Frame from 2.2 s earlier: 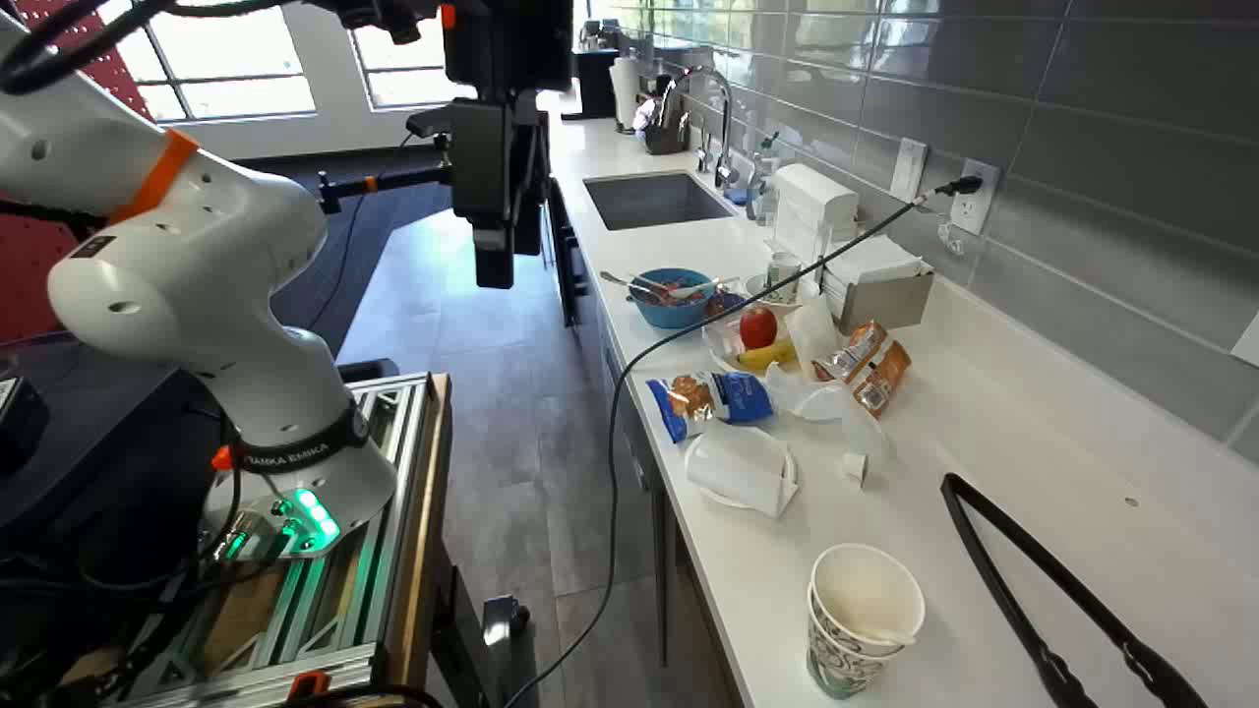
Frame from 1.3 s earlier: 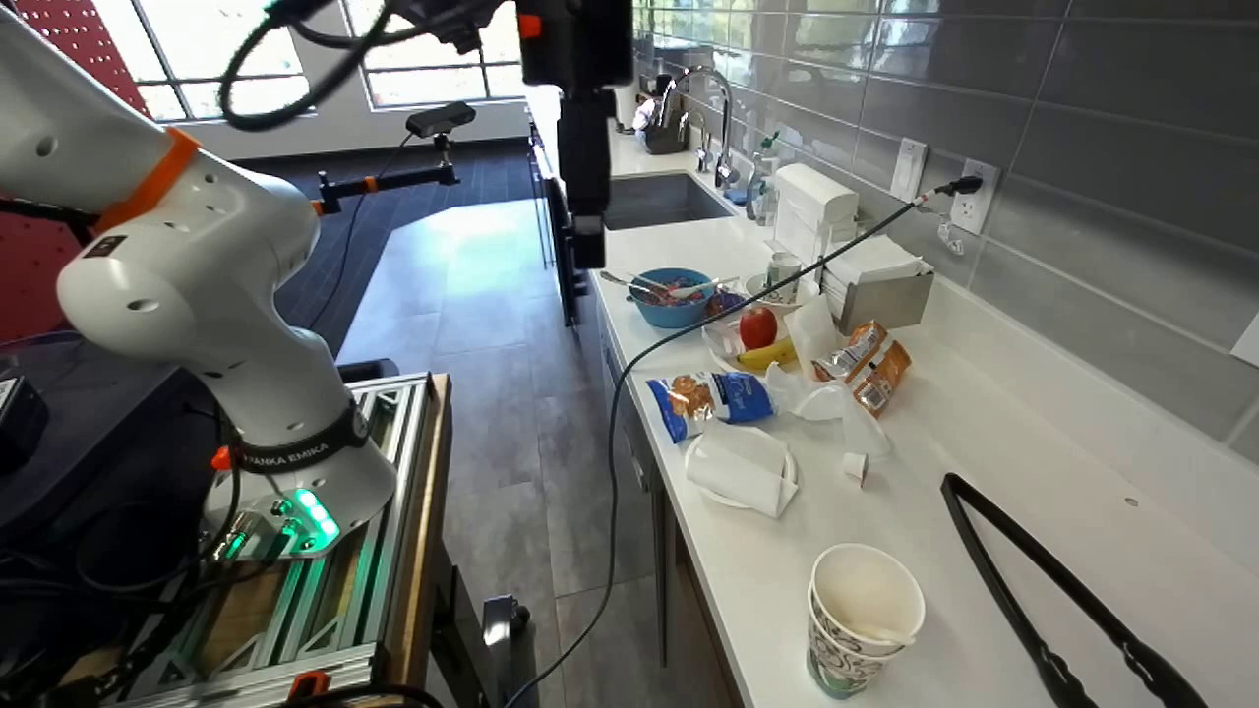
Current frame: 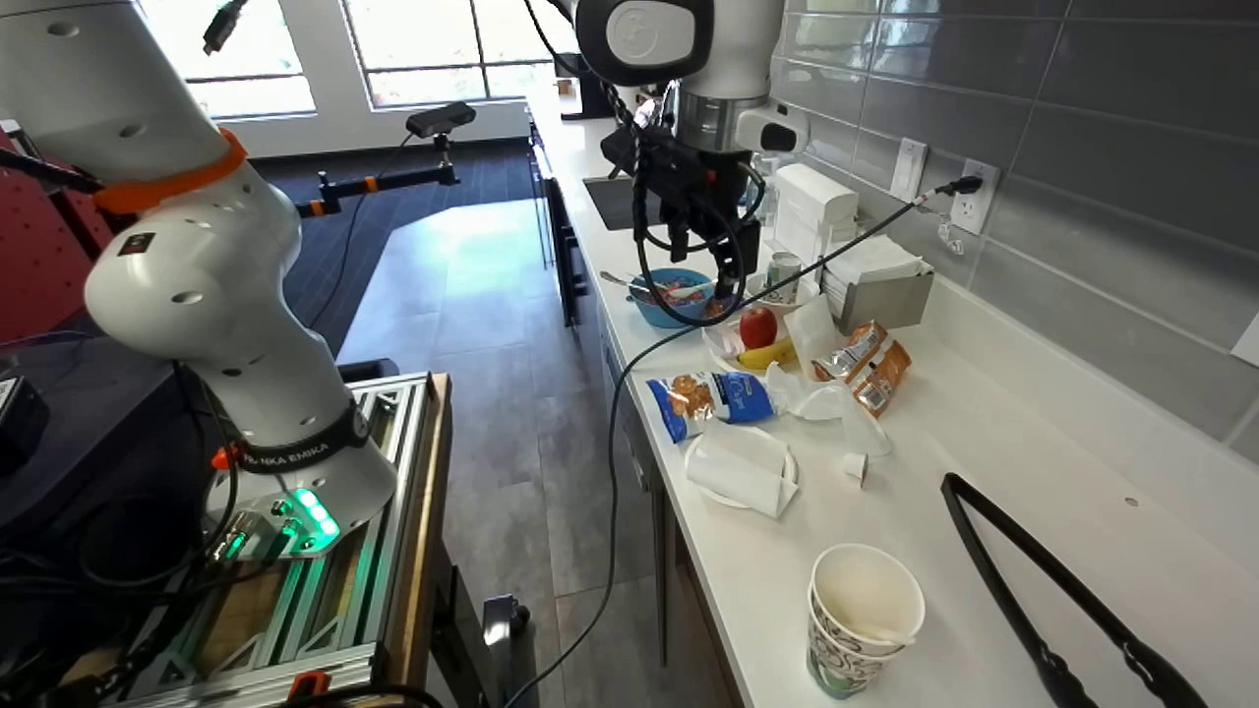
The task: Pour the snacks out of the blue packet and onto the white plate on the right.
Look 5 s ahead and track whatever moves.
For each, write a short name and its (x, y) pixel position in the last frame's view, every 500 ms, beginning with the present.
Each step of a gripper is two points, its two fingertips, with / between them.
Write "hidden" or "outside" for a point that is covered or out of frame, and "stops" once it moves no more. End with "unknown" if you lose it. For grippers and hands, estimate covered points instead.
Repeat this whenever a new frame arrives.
blue snack packet: (710, 403) (710, 403) (710, 403) (710, 403) (710, 403) (710, 402) (699, 381) (673, 359) (685, 371) (676, 386) (651, 384)
gripper: (722, 298)/(680, 264) (711, 305)/(675, 269) (699, 344)/(674, 306) (724, 377)/(703, 341) (731, 382)/(718, 360) (728, 384)/(727, 382) (730, 365)/(729, 365) (690, 333)/(690, 333) (702, 348)/(702, 348) (698, 358)/(698, 357) (666, 358)/(665, 357)

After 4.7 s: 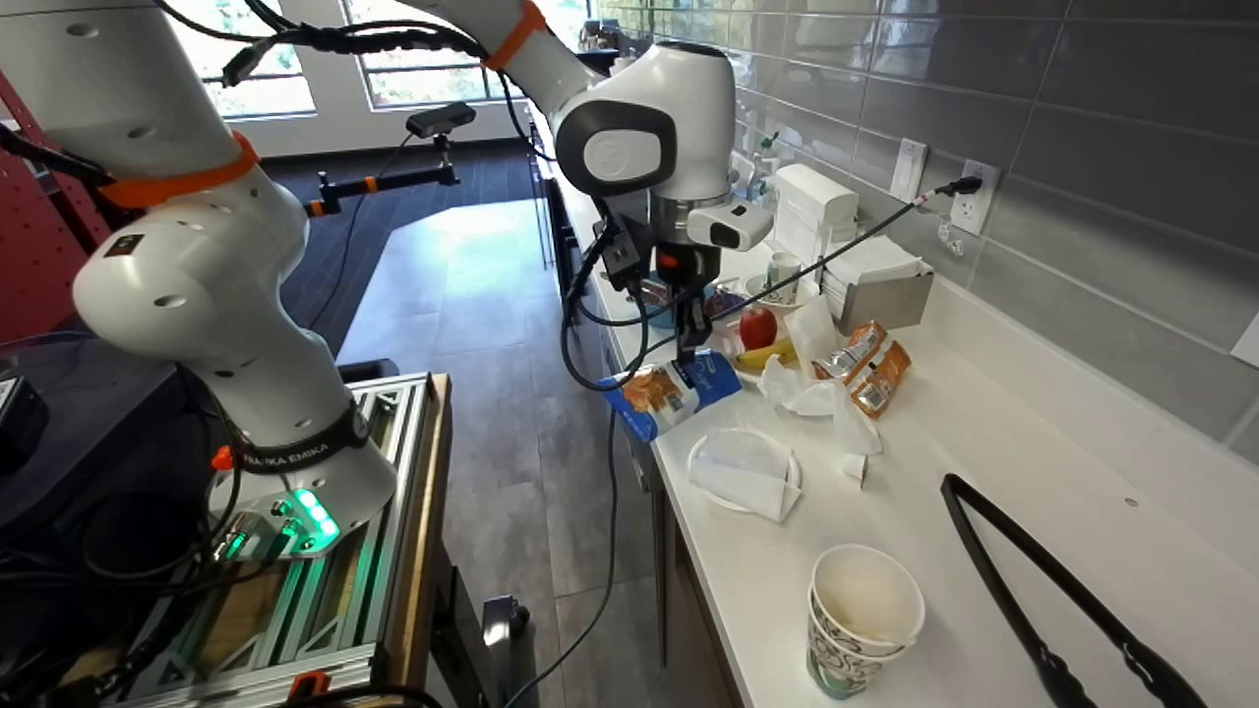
blue snack packet: (671, 391) (645, 382) (671, 387) (680, 394) (687, 389) (695, 386) (696, 387) (704, 385) (717, 382) (729, 380) (740, 377)
gripper: (686, 362)/(686, 361) (672, 351)/(671, 351) (705, 356)/(705, 356) (714, 373)/(714, 372) (718, 374)/(718, 374) (727, 371)/(727, 370) (728, 380)/(728, 380) (733, 373)/(732, 372) (737, 370)/(736, 370) (741, 379)/(740, 379) (743, 383)/(743, 382)

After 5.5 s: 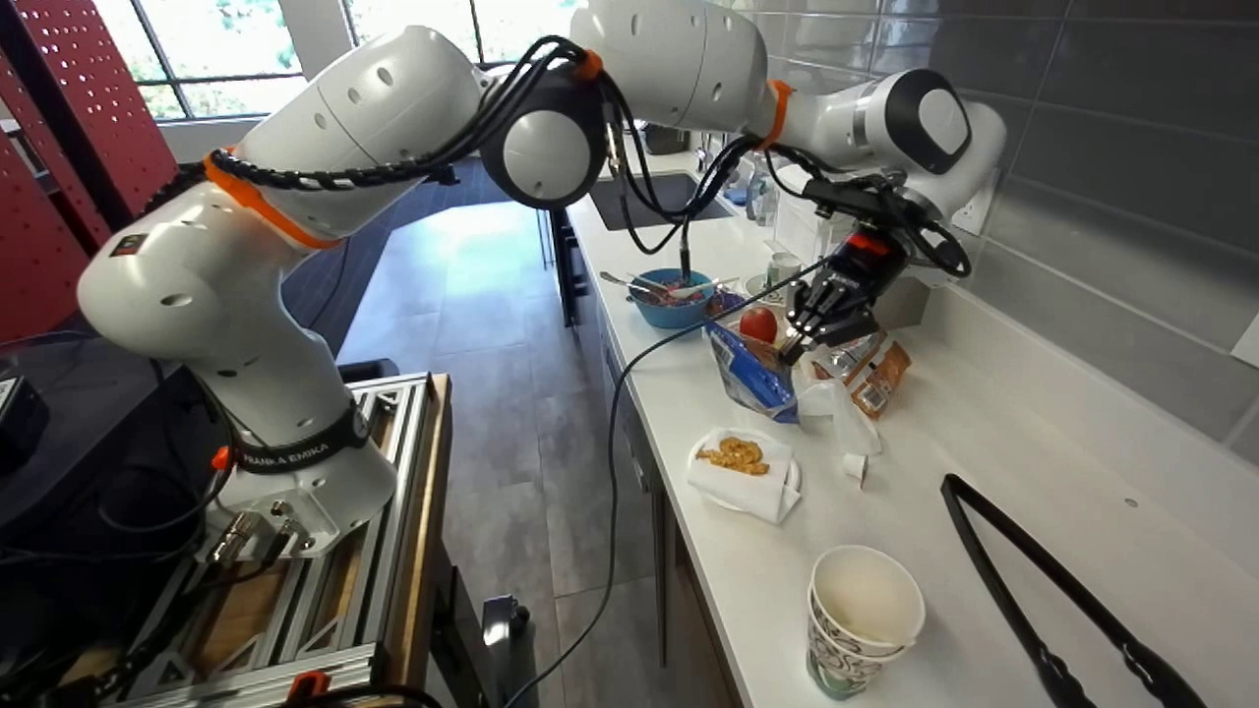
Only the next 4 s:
blue snack packet: (751, 374) (801, 390) (860, 391) (878, 401) (907, 386) (922, 357) (955, 340) (970, 355) (946, 395)
gripper: (785, 362)/(784, 361) (832, 368)/(831, 367) (887, 363)/(887, 363) (890, 375)/(889, 374) (917, 349)/(916, 349) (922, 314)/(922, 313) (957, 303)/(956, 303) (981, 310)/(968, 306) (926, 314)/(881, 293)

